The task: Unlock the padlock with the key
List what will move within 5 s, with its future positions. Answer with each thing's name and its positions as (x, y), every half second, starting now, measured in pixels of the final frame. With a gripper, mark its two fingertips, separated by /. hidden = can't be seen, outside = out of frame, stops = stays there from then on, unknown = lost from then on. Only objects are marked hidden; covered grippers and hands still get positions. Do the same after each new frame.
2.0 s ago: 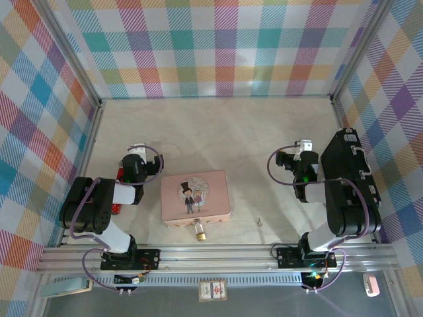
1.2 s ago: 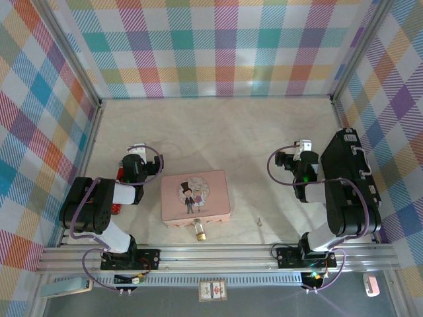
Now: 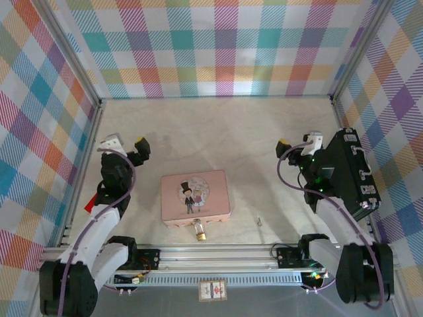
small silver key: (260, 222) (260, 222) (260, 222) (260, 222) (260, 222) hidden hidden hidden hidden hidden (232, 191)
robot's left gripper: (117, 146)/(140, 139) (121, 163)/(140, 149) (167, 175)/(189, 175) (169, 180)/(191, 183) (170, 180)/(192, 184) (170, 180)/(192, 184) (171, 180)/(192, 185) (171, 180)/(192, 185) (170, 180)/(192, 184) (170, 180)/(191, 184) (182, 169)/(201, 172)
robot's right gripper: (282, 140)/(305, 140) (294, 139)/(313, 148) (260, 178)/(280, 183) (251, 212)/(268, 214) (263, 226)/(269, 228) (261, 225)/(266, 226) (260, 223)/(264, 224) (257, 222)/(261, 223) (257, 221)/(258, 221) (253, 209)/(253, 209) (231, 190)/(231, 189)

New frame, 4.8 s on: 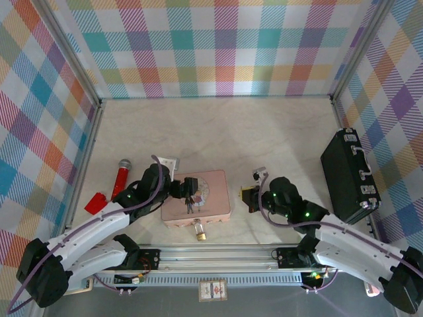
small silver key: (240, 194) (220, 187) (216, 184) (211, 180) (211, 178) (209, 177) (208, 172) (211, 163) (215, 157) stops
robot's left gripper: (174, 177)/(195, 180) (191, 171)/(205, 174) (207, 175)/(213, 178) (209, 174)/(214, 177) (211, 173)/(213, 174) (212, 173)/(212, 173) (205, 167)/(205, 167) (211, 155)/(211, 155) (214, 149)/(214, 149) stops
robot's right gripper: (240, 192)/(241, 192) (220, 187)/(221, 187) (210, 184)/(211, 183) (208, 183)/(208, 183) (208, 181)/(208, 181) (208, 179)/(208, 179) (212, 173)/(216, 168) (215, 161)/(218, 159) (216, 161)/(217, 160) stops

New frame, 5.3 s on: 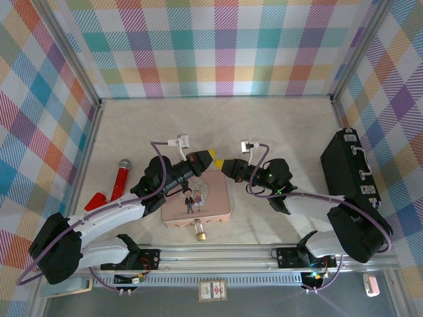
pink tin box: (196, 197) (196, 197) (196, 197) (196, 197) (196, 197) (201, 191) (210, 173) (213, 158) (214, 156) stops
brass padlock: (200, 232) (200, 232) (200, 232) (200, 232) (200, 232) (204, 225) (212, 204) (217, 188) (218, 186) stops
small silver key: (215, 158) (216, 159) (231, 163) (239, 166) (239, 164) (241, 166) (242, 168) (243, 171) (244, 173) (246, 174) (247, 176)
robot's left gripper: (215, 151)/(215, 151) (210, 155)/(214, 154) (171, 163)/(193, 162) (159, 209)/(185, 219) (156, 222)/(182, 228) (168, 214)/(190, 220) (181, 193)/(202, 197) (186, 174)/(207, 178) (190, 181)/(210, 183) (212, 187)/(228, 190) (210, 184)/(223, 186)
robot's right gripper: (215, 162)/(216, 162) (217, 163)/(217, 163) (234, 167)/(234, 166) (241, 170)/(241, 169) (241, 168)/(242, 168) (243, 169)/(243, 169) (244, 172)/(244, 172) (245, 176)/(246, 176) (246, 177)/(246, 177) stops

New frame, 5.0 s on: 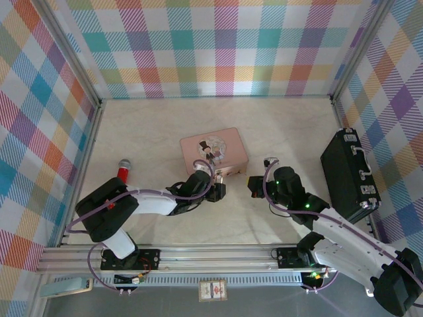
small silver key: (247, 176) (247, 177) (247, 177) (247, 177) (247, 176) (247, 176) (246, 179) (244, 186) (239, 193) (234, 193) (232, 191)
robot's left gripper: (210, 184)/(223, 186) (215, 183)/(225, 185) (216, 184)/(223, 185) (217, 184)/(223, 185) (218, 186)/(225, 186) (219, 185)/(225, 186) stops
robot's right gripper: (248, 179)/(248, 179) (249, 180)/(249, 180) (249, 180)/(249, 180) (249, 180)/(249, 180) (249, 180)/(249, 180) (249, 180)/(249, 180) (248, 181)/(248, 181) (245, 189)/(246, 189) (240, 198)/(240, 198) (236, 193)/(236, 194) (235, 192)/(235, 192)

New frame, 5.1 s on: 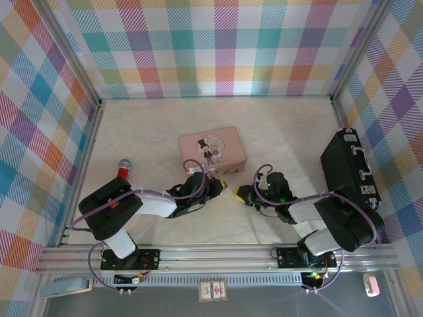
brass padlock: (220, 181) (219, 180) (218, 179) (218, 179) (218, 179) (218, 178) (217, 177) (216, 176) stops
small silver key: (232, 190) (230, 189) (227, 188) (226, 187) (225, 185) (225, 185) (225, 184) (225, 182) stops
robot's right gripper: (234, 193)/(234, 193) (231, 194)/(231, 194) (229, 191)/(229, 191) (229, 190)/(229, 190) (228, 189)/(228, 189) (228, 188)/(228, 188) (227, 185)/(228, 186) stops

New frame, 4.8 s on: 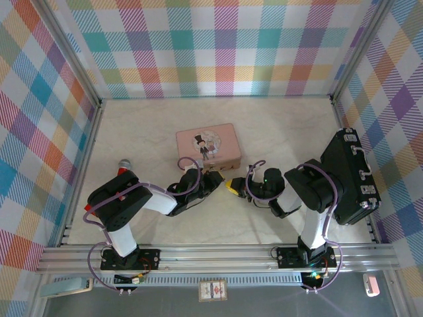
brass padlock: (216, 174) (215, 172) (215, 172) (215, 171) (214, 169) (214, 173) (214, 176) (213, 177) (212, 178) (210, 181) (209, 182)
small silver key: (224, 181) (223, 179) (223, 178) (222, 177) (221, 174) (222, 179) (222, 183) (221, 185) (220, 187) (217, 190) (216, 191)
robot's left gripper: (220, 177)/(221, 175) (220, 175)/(222, 174) (221, 174)/(222, 173) (221, 174)/(222, 173) (221, 171)/(222, 170) (219, 176)/(220, 175) (218, 179)/(219, 177) (218, 179)/(219, 178) (216, 182)/(217, 181) stops
robot's right gripper: (227, 184)/(227, 184) (226, 182)/(226, 182) (225, 180)/(226, 180) (225, 179)/(225, 179) (224, 176)/(224, 176) (224, 175)/(225, 180) (229, 174)/(234, 177) (226, 198)/(233, 190) (220, 203)/(226, 194) (218, 199)/(224, 192) (217, 193)/(222, 188)

